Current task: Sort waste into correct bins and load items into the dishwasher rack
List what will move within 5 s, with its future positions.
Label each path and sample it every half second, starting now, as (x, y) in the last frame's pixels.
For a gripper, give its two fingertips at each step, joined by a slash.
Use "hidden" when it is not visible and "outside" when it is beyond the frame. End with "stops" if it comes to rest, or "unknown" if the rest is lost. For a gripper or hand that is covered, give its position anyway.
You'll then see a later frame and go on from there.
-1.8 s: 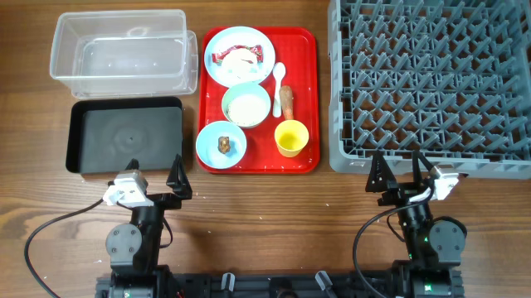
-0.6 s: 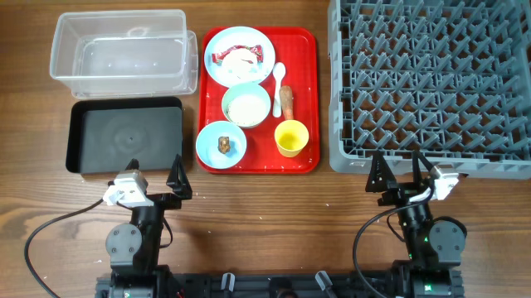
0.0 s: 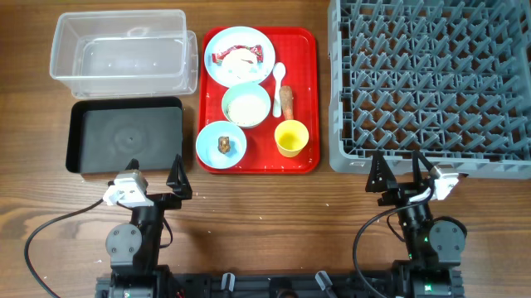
robot's left gripper: (137, 160)/(178, 156) (137, 160)/(178, 156) (137, 160)/(178, 156) (137, 160)/(178, 156) (137, 160)/(178, 156) (137, 160)/(178, 156) (137, 160)/(178, 156) (130, 150)/(173, 149) (128, 51)/(177, 50) (211, 23)/(249, 25) (234, 42)/(267, 46)
robot's right gripper: (377, 151)/(413, 151) (377, 151)/(414, 151) (377, 151)/(413, 151) (377, 151)/(413, 151) (377, 151)/(414, 151) (376, 152)/(412, 151) (376, 152)/(412, 151) (371, 153)/(407, 144) (374, 72)/(414, 64) (363, 51)/(400, 49) (363, 57)/(400, 57)

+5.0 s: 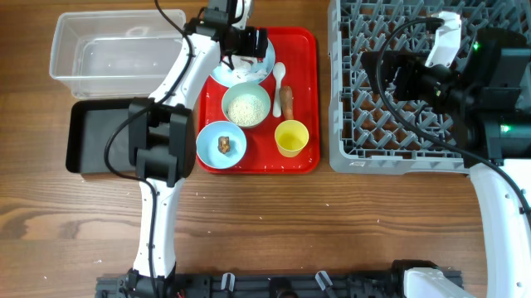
large crumpled white napkin: (240, 60) hidden hidden hidden (156, 54) (146, 61) stops
twisted white napkin: (242, 69) (242, 70) (242, 67) (241, 65) (241, 65) (241, 65) (237, 59) (230, 38) (193, 16) (165, 57) (154, 73)
red candy wrapper: (237, 54) (240, 56) (237, 56) (234, 55) (234, 55) (234, 55) (230, 50) (221, 37) (178, 19) (144, 50) (130, 63)
robot's left gripper: (234, 42)/(267, 46) (239, 57)/(256, 63) (242, 55)/(242, 55) (200, 1)/(200, 1) (132, 36)/(169, 24) (217, 21)/(251, 36) (234, 59)/(242, 63) (239, 53)/(239, 53) outside (119, 42)/(157, 30) (201, 56)/(243, 50)

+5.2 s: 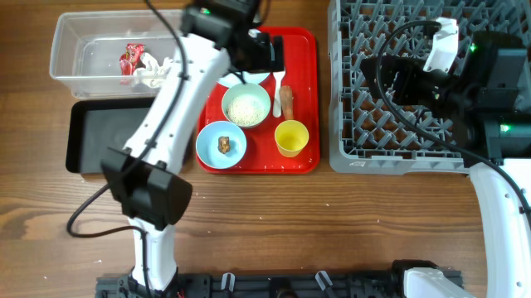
green bowl: (246, 105) (246, 105) (247, 104) (249, 95) (146, 105) (115, 124) (114, 108) (119, 110) (168, 113) (252, 86) (256, 98)
white rice: (246, 109) (246, 109) (246, 109) (248, 101) (144, 107) (109, 151) (109, 146) stops
robot's left gripper: (237, 67)/(280, 64) (261, 91)/(281, 87) (269, 103)/(273, 103) (273, 91)/(273, 91) (163, 88)/(163, 88) (113, 106)/(113, 106) (100, 92)/(100, 92) (106, 93)/(106, 93) (179, 94)/(179, 94) (276, 99)/(276, 99) (245, 116)/(268, 123)
robot's right gripper: (362, 64)/(399, 66) (361, 70)/(398, 73) (361, 71)/(398, 74) (361, 71)/(398, 74) (362, 67)/(399, 69) (362, 67)/(399, 69) (361, 71)/(398, 74) (360, 74)/(397, 78) (360, 77)/(397, 81) stops

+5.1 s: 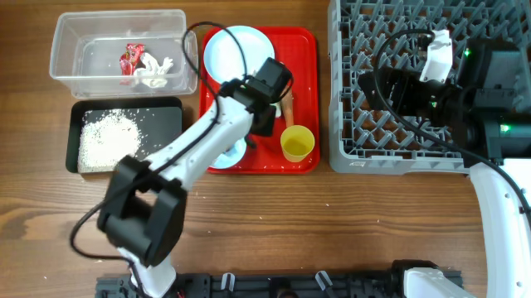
light blue bowl: (221, 145) (221, 145) (212, 126) (143, 118) (132, 105) (131, 100) (212, 127) (225, 141) (232, 147) stops
brown food scrap: (224, 145) hidden hidden (134, 127) hidden (136, 148) (136, 143) (136, 143) (136, 143) hidden hidden
yellow cup: (298, 143) (298, 143) (298, 143) (298, 143) (298, 143) (298, 143) (298, 143) (298, 143) (298, 143) (294, 113) (290, 83)
robot's left gripper: (240, 118)/(261, 123) (239, 145)/(251, 146) (241, 126)/(241, 126) (146, 102)/(146, 102) (120, 91)/(120, 91) (117, 87)/(116, 86) (219, 116)/(219, 116) (247, 142)/(258, 143) (268, 112)/(291, 116) (284, 133)/(284, 133) (275, 92)/(275, 92)
robot's right gripper: (360, 79)/(397, 82) (360, 81)/(396, 84) (359, 84)/(396, 88) (359, 84)/(396, 88) (359, 84)/(396, 88) (359, 84)/(396, 88) (359, 84)/(396, 88) (359, 84)/(396, 88) (359, 81)/(396, 84) (359, 82)/(396, 83) (334, 75)/(358, 73)

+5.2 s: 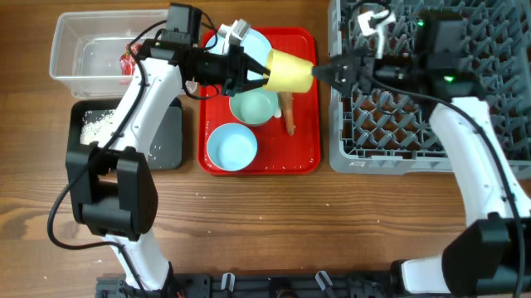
light blue bowl: (232, 147) (232, 147) (232, 147) (232, 147) (232, 147) (232, 147) (232, 147) (232, 147) (232, 147) (222, 148) (220, 147)
yellow cup: (289, 71) (285, 68) (305, 66) (356, 89) (369, 130) (358, 140) stops
robot's left gripper: (275, 78)/(275, 78) (277, 76)/(277, 76) (274, 79)/(277, 72) (247, 82)/(261, 76) (231, 95)/(250, 92) (230, 96)/(249, 92) (201, 80)/(223, 73) (163, 85)/(185, 72) (158, 86)/(182, 71) (149, 90)/(186, 68) (149, 90)/(186, 68)
robot's right gripper: (312, 71)/(325, 62) (286, 76)/(294, 66) (295, 67)/(303, 60) (367, 81)/(391, 87) (358, 123)/(384, 128) (356, 105)/(390, 112) (284, 77)/(313, 79) (266, 98)/(288, 99) (265, 110)/(281, 110) (273, 110)/(273, 110) (272, 110)/(275, 109)

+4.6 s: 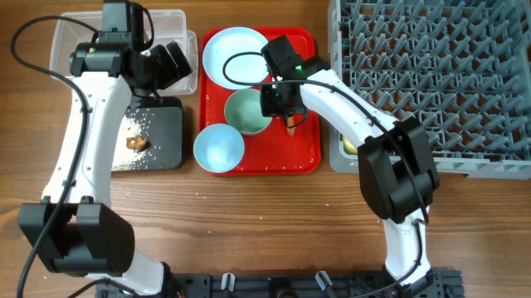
green bowl: (248, 112) (251, 111) (312, 26) hidden hidden hidden hidden hidden (353, 29) stops
light blue bowl: (219, 148) (220, 147) (220, 147) (220, 147) (220, 147) (220, 147) (220, 147) (222, 147) (224, 147) (303, 82) (387, 52)
robot's right gripper: (273, 110)/(273, 110) (273, 110)/(273, 110) (355, 19)/(356, 19) outside (391, 5)/(392, 5) (362, 28)/(396, 18) (295, 60)/(334, 61) (238, 142)/(263, 145) (243, 152)/(243, 153) (312, 92)/(312, 92) (423, 45)/(423, 44)

